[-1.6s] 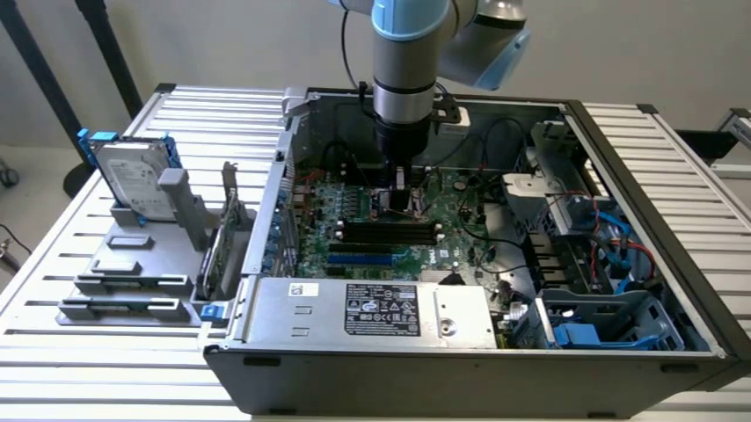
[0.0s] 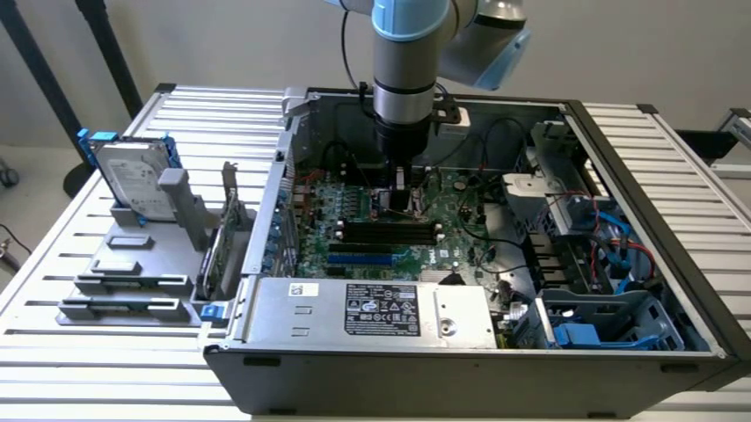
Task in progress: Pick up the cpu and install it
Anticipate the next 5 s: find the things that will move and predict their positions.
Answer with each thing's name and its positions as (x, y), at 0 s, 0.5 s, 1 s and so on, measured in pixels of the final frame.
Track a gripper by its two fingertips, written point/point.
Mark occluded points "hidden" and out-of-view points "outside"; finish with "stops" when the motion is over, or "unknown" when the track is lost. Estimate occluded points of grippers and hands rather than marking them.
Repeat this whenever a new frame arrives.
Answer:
gripper: (396, 214)/(396, 194) (397, 215)/(396, 192) (397, 215)/(395, 192) (397, 215)/(395, 192) (396, 215)/(395, 191) (396, 214)/(395, 191) (397, 213)/(396, 189) (397, 211)/(396, 187) (396, 208)/(395, 184) (393, 202)/(393, 185) (383, 197)/(383, 189)

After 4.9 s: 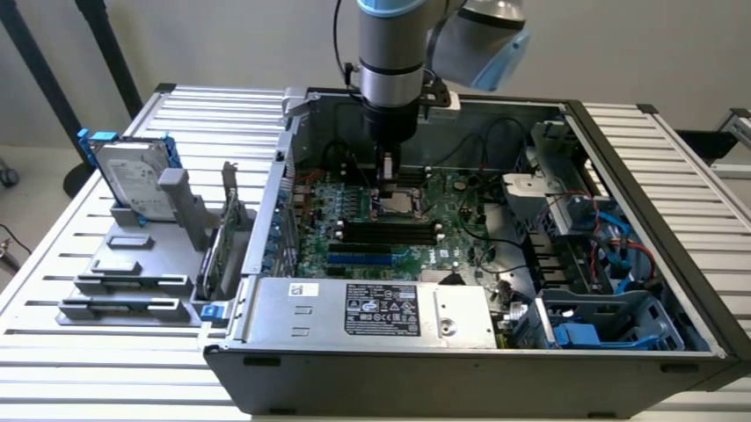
gripper: (386, 198)/(386, 189) (375, 193)/(375, 192) (374, 192)/(374, 192) (374, 192)/(374, 192) (374, 192)/(374, 192) (374, 192)/(374, 192) (382, 191)/(382, 191) (396, 187)/(396, 187) (411, 179)/(411, 178) (427, 172)/(427, 172) (442, 169)/(442, 168)

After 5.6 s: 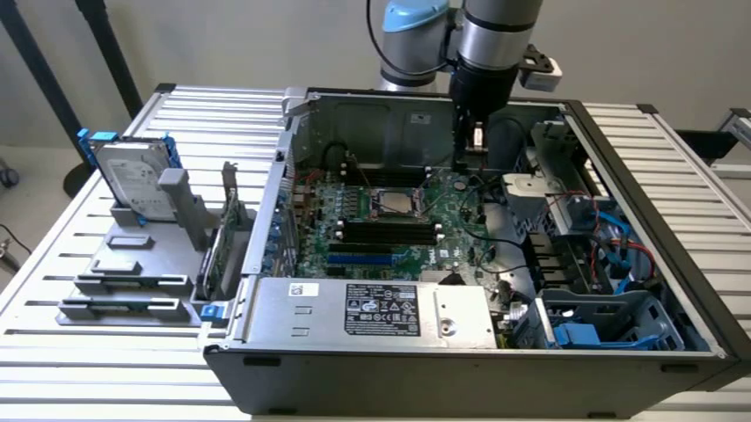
metal CPU socket load plate: (432, 192) (432, 192) (432, 192) (432, 192) (428, 190) (424, 188) (419, 188) (412, 189) (401, 199) stops
gripper: (458, 170)/(457, 170) (458, 175)/(458, 175) (457, 180)/(457, 180) (454, 182)/(454, 182) (445, 182)/(445, 181) (439, 182)/(439, 181) (431, 182)/(431, 181) (420, 182)/(420, 181) (409, 182)/(409, 182) (398, 182)/(398, 182) (388, 182)/(388, 182)

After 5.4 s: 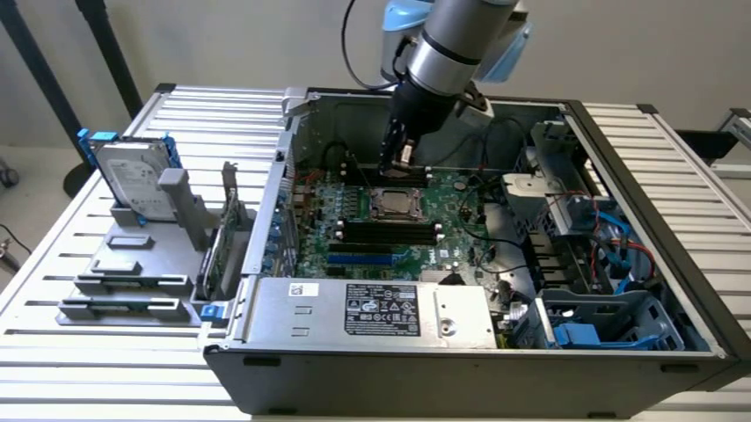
gripper: (379, 182)/(379, 182) (369, 181)/(369, 181) (368, 181)/(368, 181) (368, 181)/(368, 181) (368, 181)/(368, 181) (357, 181)/(357, 181) (350, 180)/(350, 180) (350, 179)/(350, 178) (351, 177)/(351, 176) stops

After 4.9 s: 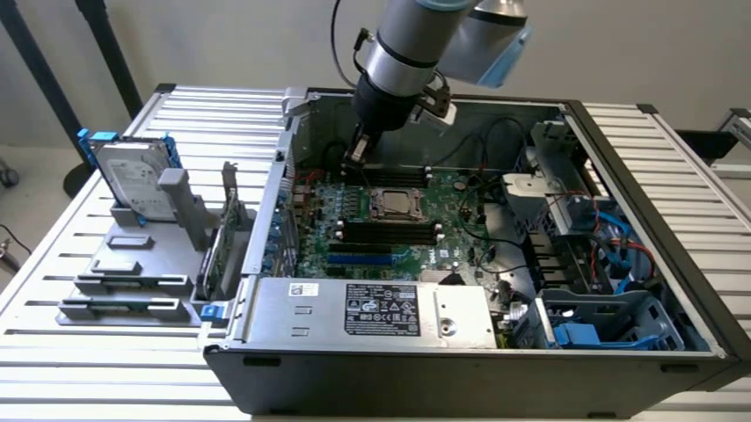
gripper: (351, 172)/(352, 172) (351, 169)/(351, 169) (346, 167)/(346, 167) (341, 166)/(341, 166) (341, 165)/(341, 165) (343, 162)/(343, 162) (344, 158)/(344, 158) (346, 157)/(346, 157) (349, 158)/(349, 157) (356, 158)/(356, 158) (368, 159)/(368, 159)

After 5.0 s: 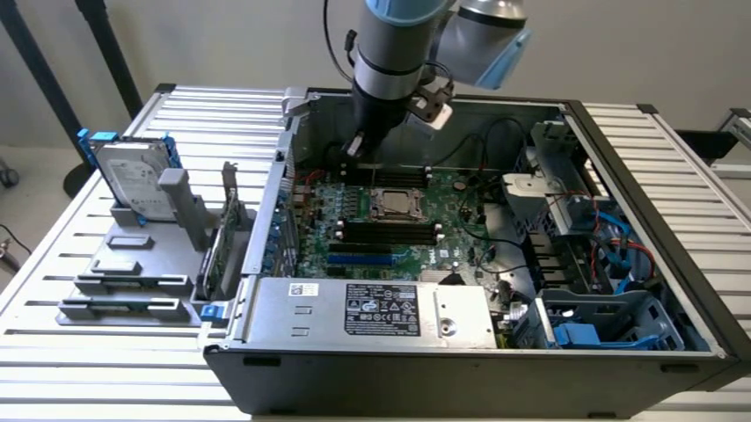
thin metal socket lever: (374, 169) (387, 176) (387, 176) (387, 176) (387, 176) (387, 176) (389, 177) (391, 179) stops
gripper: (368, 159)/(368, 159) (374, 161)/(374, 161) (374, 166)/(374, 165) (374, 170)/(374, 170) (374, 174)/(374, 173) (374, 176)/(375, 176) (375, 179)/(375, 179) (375, 181)/(375, 181) stops

